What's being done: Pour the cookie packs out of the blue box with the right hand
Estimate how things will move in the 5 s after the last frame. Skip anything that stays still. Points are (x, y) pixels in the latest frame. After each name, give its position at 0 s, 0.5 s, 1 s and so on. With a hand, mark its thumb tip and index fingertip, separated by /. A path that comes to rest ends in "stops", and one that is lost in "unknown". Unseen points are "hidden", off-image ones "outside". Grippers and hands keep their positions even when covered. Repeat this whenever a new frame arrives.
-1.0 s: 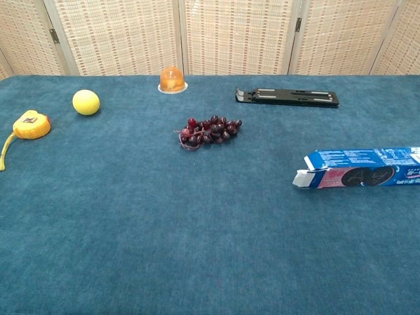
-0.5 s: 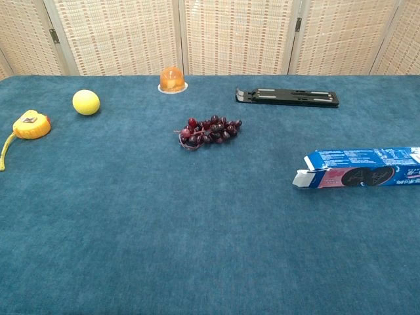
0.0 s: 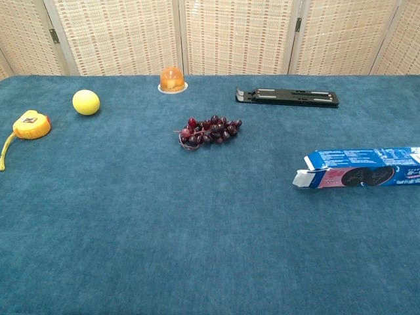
blue cookie box: (366, 168) (366, 168) (366, 168) (366, 168) (366, 168) (366, 166) (370, 159) (385, 134) (390, 113) (393, 67) (392, 44)
small blue cookie pack: hidden hidden hidden hidden hidden hidden hidden (350, 148) (346, 151) (333, 145) (336, 145)
blue cookie pack with yellow marking: hidden hidden hidden hidden hidden hidden hidden hidden hidden (358, 128) (384, 180)
black right robot hand: outside outside outside (419, 154)/(409, 129) (419, 166)/(399, 141) (417, 169)/(405, 147) (419, 158)/(415, 136) outside outside outside outside

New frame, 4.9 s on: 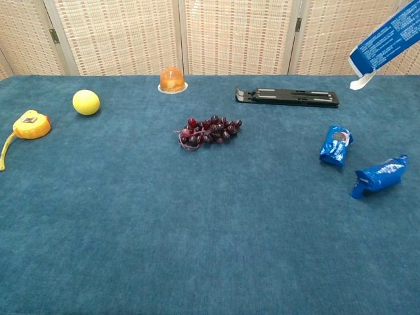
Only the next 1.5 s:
blue cookie box: (396, 36) (373, 74) (373, 159) (374, 171)
blue cookie pack with yellow marking: (381, 176) (396, 196) stops

